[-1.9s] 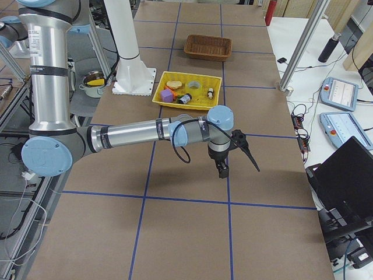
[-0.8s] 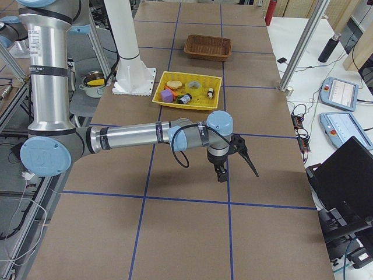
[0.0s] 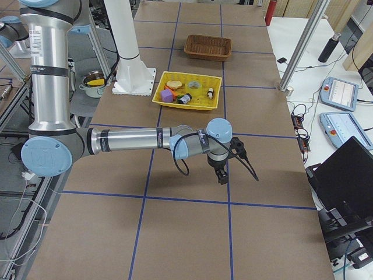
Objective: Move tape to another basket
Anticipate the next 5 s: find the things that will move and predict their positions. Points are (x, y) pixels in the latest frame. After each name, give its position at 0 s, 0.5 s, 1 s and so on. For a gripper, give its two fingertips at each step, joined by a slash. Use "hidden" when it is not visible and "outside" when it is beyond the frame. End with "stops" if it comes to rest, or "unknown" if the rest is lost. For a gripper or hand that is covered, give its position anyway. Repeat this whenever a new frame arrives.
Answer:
yellow tape roll: (194, 87) (194, 87) (194, 87) (194, 87) (194, 87) (194, 87) (194, 87) (194, 86) (195, 86) (196, 81) (198, 61)
left gripper: (223, 184)/(224, 183) (221, 181)/(223, 179) (216, 161)/(218, 159) (210, 132)/(211, 130) (205, 103)/(205, 101) (201, 93)/(201, 91) (198, 95)/(198, 92) (198, 93)/(198, 91) (200, 90)/(200, 88) (201, 84)/(201, 82) (199, 65)/(200, 64)

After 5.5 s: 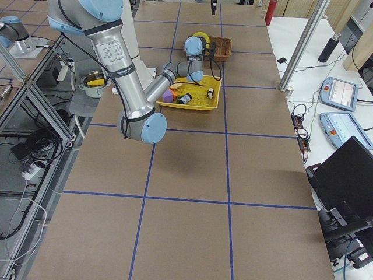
yellow tape roll: (200, 41) (198, 35) (196, 29) (193, 27) (190, 28) (187, 28) (191, 27) (196, 26) (202, 27) (210, 32) (215, 37)
left gripper: (198, 45)/(200, 45) (195, 40)/(198, 40) (192, 34)/(195, 34) (190, 31)/(193, 32) (186, 32)/(190, 32) (184, 32)/(187, 33) (188, 36)/(192, 37) (192, 40)/(196, 41) (198, 57)/(202, 57) (207, 103)/(209, 102) (213, 137)/(215, 135)
right gripper: (213, 15)/(214, 13) (205, 15)/(206, 12) (196, 14)/(198, 12) (191, 15)/(193, 12) (190, 17)/(192, 14) (190, 19)/(190, 16) (194, 19)/(194, 16) (198, 18)/(199, 15) (204, 21)/(204, 18) (213, 29)/(212, 27) (218, 37)/(217, 35)

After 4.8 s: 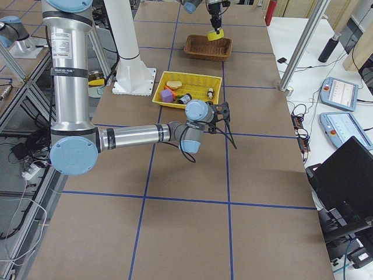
yellow tape roll: (216, 35) (214, 41) (213, 47) stops
left gripper: (212, 132)/(214, 129) (215, 146)/(216, 143) (218, 159)/(217, 156) (218, 158)/(218, 156) (221, 163)/(220, 161) (224, 170)/(224, 167) (226, 176)/(226, 174) (222, 181)/(222, 178) (220, 184)/(220, 181) (219, 182)/(220, 180) (218, 179)/(220, 177)
right gripper: (218, 34)/(217, 32) (217, 42)/(217, 39) (217, 49)/(216, 46) (216, 50)/(215, 47) outside outside outside outside outside outside outside

